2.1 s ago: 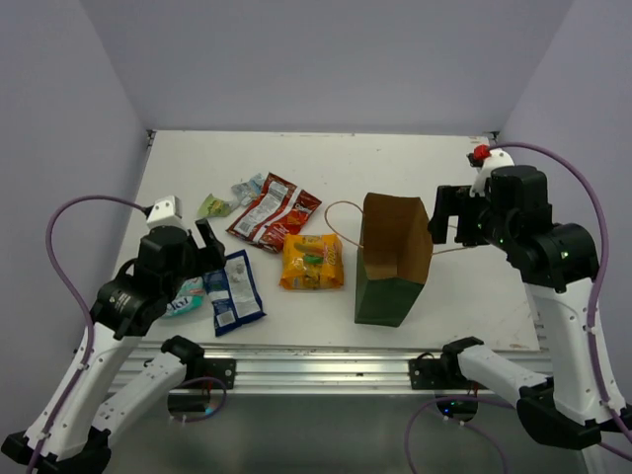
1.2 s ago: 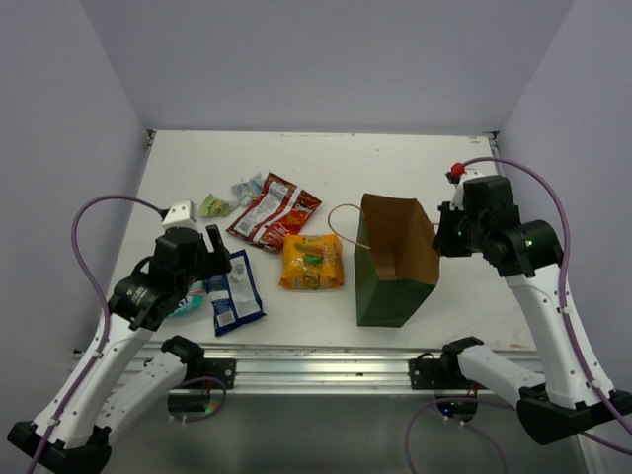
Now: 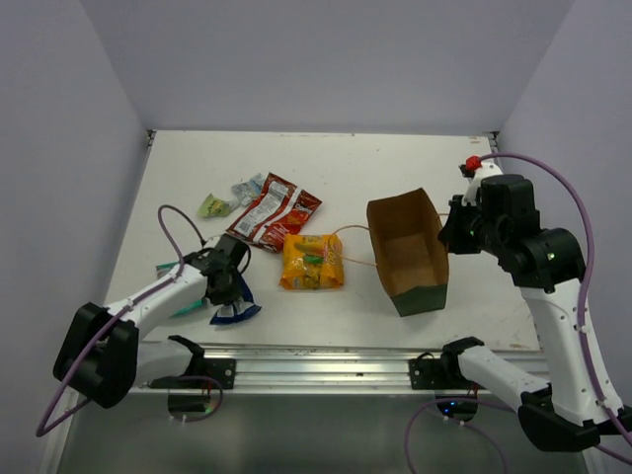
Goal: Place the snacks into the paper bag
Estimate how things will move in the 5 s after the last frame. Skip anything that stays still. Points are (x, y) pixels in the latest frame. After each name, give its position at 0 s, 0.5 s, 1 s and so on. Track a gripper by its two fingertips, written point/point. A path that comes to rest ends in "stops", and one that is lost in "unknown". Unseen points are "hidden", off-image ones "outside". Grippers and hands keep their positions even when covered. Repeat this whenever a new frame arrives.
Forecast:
green paper bag: (408, 252) (409, 258) (410, 258) (410, 258) (410, 258) (410, 258) (414, 260) (421, 260) (421, 261) (426, 264) (419, 263)
dark blue snack bag: (233, 296) (287, 211) (415, 226) (419, 255) (418, 267) stops
orange snack bag: (312, 262) (312, 262) (312, 262) (312, 262) (312, 262) (313, 262) (315, 260) (345, 230) (415, 184) (438, 202) (424, 235)
robot's left gripper: (229, 299)/(230, 299) (274, 176)/(274, 175) (423, 252)/(424, 252) (412, 251)/(432, 259) (374, 215)/(408, 222) (281, 265)/(314, 266) (296, 276)/(302, 276) (305, 259)/(305, 259) (413, 206)/(413, 206) (420, 235)/(420, 235) (397, 270)/(397, 270)
robot's right gripper: (441, 235)/(441, 235) (440, 240)/(440, 240) (441, 240)/(441, 240) (442, 241)/(442, 241) (442, 241)/(442, 241) (442, 240)/(442, 240) (441, 244)/(441, 244) (437, 246)/(437, 246) (443, 243)/(443, 243) (452, 249)/(452, 249) (454, 243)/(454, 243)

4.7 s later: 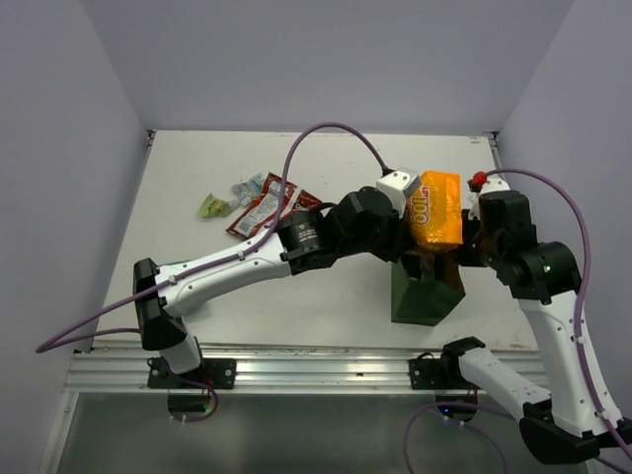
green paper bag: (425, 265) (414, 262) (420, 262) (420, 262) (419, 264) (420, 265) (420, 265) (420, 264) (414, 264) stops
orange snack bag: (434, 211) (416, 255) (414, 259) (410, 259) (412, 264) (413, 265) (414, 267) (415, 268) (410, 270) hidden hidden
red chip bag: (274, 212) (274, 212) (274, 212) (274, 212) (277, 212) (299, 217) (385, 231) (421, 241) (414, 247) (412, 250) (412, 252)
robot's left gripper: (412, 246)/(412, 246) (392, 271)/(397, 274) (388, 187)/(420, 199) (248, 230)/(283, 232) (258, 233)/(287, 237) (276, 217)/(277, 217) (380, 197)/(381, 197) (405, 259)/(419, 271) (392, 212)/(419, 229) (361, 208)/(393, 221) (187, 281)/(218, 263)

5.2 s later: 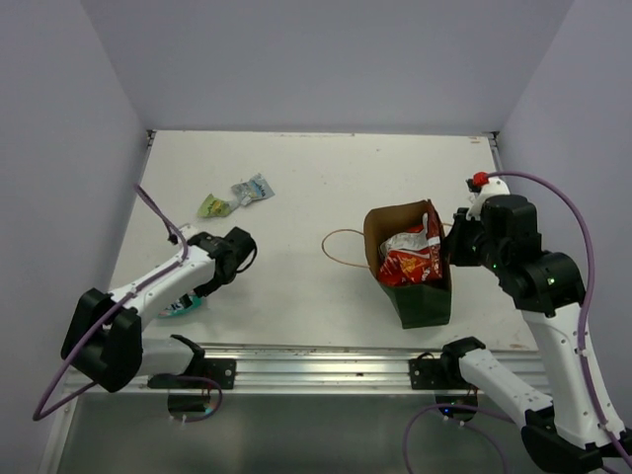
teal candy bag: (181, 289) (191, 271) (213, 233) (309, 199) (394, 214) (407, 240) (408, 243) (405, 250) stops
robot's left gripper: (180, 299)/(209, 278) (179, 291)/(182, 289) (204, 254)/(204, 254) (305, 183)/(305, 183) (399, 219)/(399, 219) (398, 245)/(398, 245) (411, 262)/(411, 262) (413, 230)/(443, 239) (255, 172)/(288, 165) (198, 206)/(227, 198) (206, 214)/(221, 211)

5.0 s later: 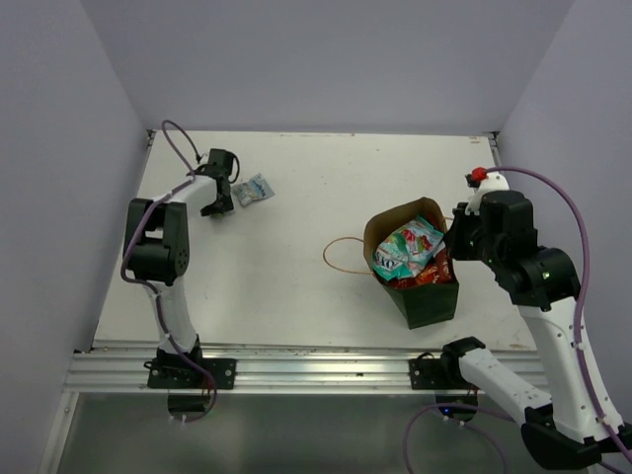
small green snack packet: (216, 207) (240, 191) (324, 184) (403, 252) (407, 262) (406, 261) (407, 260) (407, 260) (404, 261) (407, 271) (408, 274)
small pale blue snack packet: (253, 190) (253, 190) (253, 190) (253, 190) (253, 190) (253, 190) (253, 190) (261, 191) (352, 189) (399, 250) (391, 248)
robot's left gripper: (208, 214)/(220, 212) (222, 206)/(222, 206) (341, 188)/(341, 188) (391, 260)/(402, 271) (350, 182)/(383, 193) (247, 191)/(276, 190) (236, 196)/(264, 194) (251, 197)/(251, 197) (352, 197)/(353, 197) (398, 266)/(399, 266) (369, 241)/(403, 255)

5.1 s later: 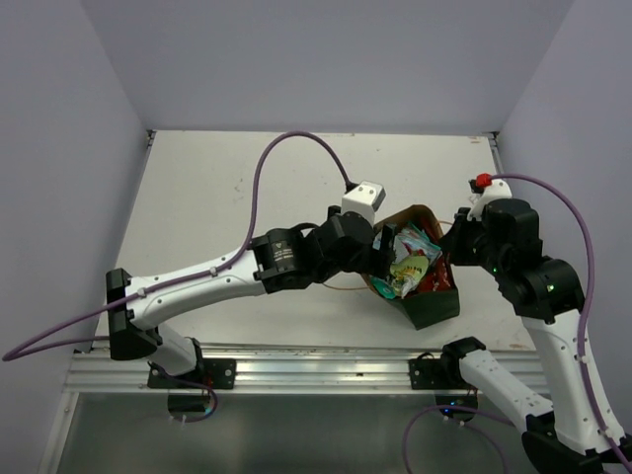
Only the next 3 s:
green paper bag: (413, 266) (414, 265) (406, 262) (377, 256) (352, 252) (354, 251) (370, 250)
red chip bag: (419, 263) (419, 263) (412, 261) (385, 254) (359, 248) (363, 244) (381, 243)
teal candy bag: (406, 259) (405, 259) (399, 255) (374, 243) (348, 237) (353, 234) (372, 233)
small green snack packet: (408, 275) (408, 275) (402, 270) (376, 256) (350, 248) (354, 245) (373, 243)
small pale blue snack packet: (389, 247) (385, 249) (376, 243) (352, 225) (327, 222) (332, 220) (351, 214)
robot's left gripper: (359, 244)/(393, 256) (362, 260)/(367, 262) (359, 259)/(359, 259) (328, 217)/(328, 217) (305, 218)/(307, 218) (274, 172)/(313, 172) (228, 156)/(273, 151)
robot's right gripper: (441, 240)/(441, 240) (441, 240)/(441, 240) (438, 239)/(438, 239) (420, 238)/(420, 238) (384, 237)/(385, 237) (411, 225)/(430, 223) (438, 220)/(467, 220)

